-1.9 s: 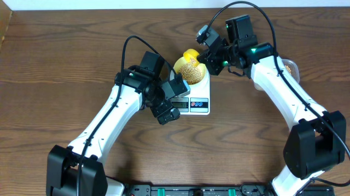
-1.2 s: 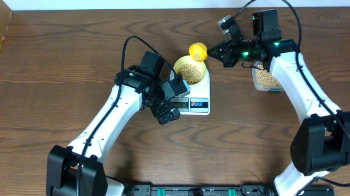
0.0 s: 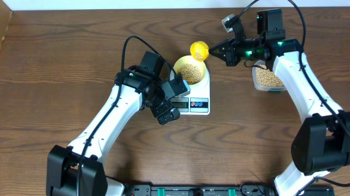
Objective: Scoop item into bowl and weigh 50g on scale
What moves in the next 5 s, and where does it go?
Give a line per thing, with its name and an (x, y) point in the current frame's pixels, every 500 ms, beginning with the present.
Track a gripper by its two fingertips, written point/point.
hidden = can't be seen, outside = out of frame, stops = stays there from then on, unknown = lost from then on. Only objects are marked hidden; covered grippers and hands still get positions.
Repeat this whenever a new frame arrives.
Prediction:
yellow scoop: (202, 51) (195, 57) (193, 60) (192, 61) (194, 55) (209, 32) (246, 4) hidden (271, 40) (276, 39) (272, 29)
robot's right gripper: (209, 51)/(209, 51) (201, 58)/(201, 58) (199, 62)/(199, 62) (194, 65)/(194, 65) (197, 59)/(197, 59) (216, 33)/(216, 33) outside (274, 1)/(274, 1) (269, 34)/(269, 34) (278, 39)/(278, 39) (279, 32)/(279, 32)

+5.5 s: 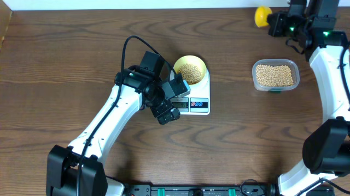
yellow scoop: (265, 17) (237, 2) (219, 3) (216, 13) (240, 19) (271, 35) (285, 50) (280, 64) (277, 69) (277, 71) (285, 69)
robot's right gripper: (266, 16)/(266, 16) (240, 2)/(240, 2) (219, 4)/(219, 4) (220, 17)/(220, 17) (246, 19)/(246, 19) (279, 34)/(279, 34) (288, 45)/(288, 45) (279, 60)/(279, 60) (272, 67)/(272, 67) (281, 67)/(281, 67) (291, 64)/(291, 64)

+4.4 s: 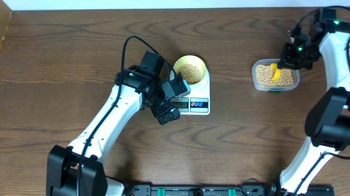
yellow scoop: (276, 71) (284, 69) (287, 66) (285, 61) (276, 52) (254, 38) (228, 32) (199, 41) (194, 43) (194, 45) (193, 49)
robot's right gripper: (279, 66)/(279, 66) (290, 64)/(290, 64) (293, 61)/(293, 61) (294, 57)/(294, 57) (287, 48)/(287, 48) (273, 30)/(273, 30) (233, 30)/(233, 30) (205, 39)/(205, 39) (199, 42)/(199, 42) (199, 42)/(199, 42) (199, 48)/(199, 48)

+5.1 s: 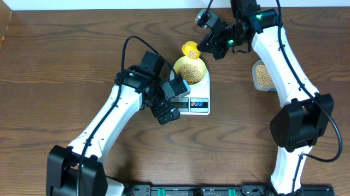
yellow scoop: (193, 50) (193, 50) (193, 50) (193, 50) (194, 51) (194, 51) (194, 51) (193, 51) (194, 48) (203, 42) (229, 16)
robot's right gripper: (199, 48)/(199, 48) (199, 48)/(199, 48) (199, 48)/(199, 48) (199, 49)/(199, 49) (199, 49)/(199, 49) (199, 49)/(199, 49) (199, 49)/(199, 49) (199, 48)/(199, 48) (201, 47)/(201, 47) (208, 40)/(208, 40) (238, 15)/(238, 15)

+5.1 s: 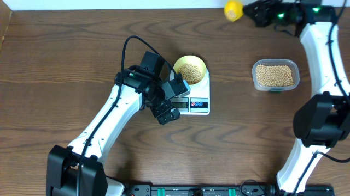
yellow scoop: (235, 10) (266, 3) (264, 20) (266, 51) (273, 62) (280, 60) (283, 61) (278, 54) (237, 47) (196, 40) (186, 60)
robot's right gripper: (247, 8)/(247, 8) outside (270, 20)/(270, 20) (274, 50)/(274, 50) (280, 59)/(280, 59) (279, 56)/(279, 56) (278, 54)/(278, 54) (271, 47)/(271, 47) (224, 27)/(224, 27) (199, 39)/(199, 39) (189, 58)/(189, 58)

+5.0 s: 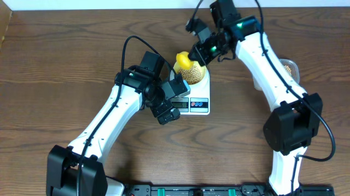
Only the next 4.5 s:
yellow scoop: (186, 60) (189, 62) (191, 65) (189, 67) (189, 66) (191, 61) (192, 59) (194, 58) (195, 58) (190, 65)
robot's right gripper: (189, 58)/(189, 58) (194, 58)/(194, 58) (192, 65)/(192, 65) (189, 67)/(189, 67) (194, 61)/(194, 61) (199, 55)/(199, 55) (199, 55)/(199, 55) (200, 53)/(200, 53) (200, 56)/(200, 56) (190, 65)/(190, 65)

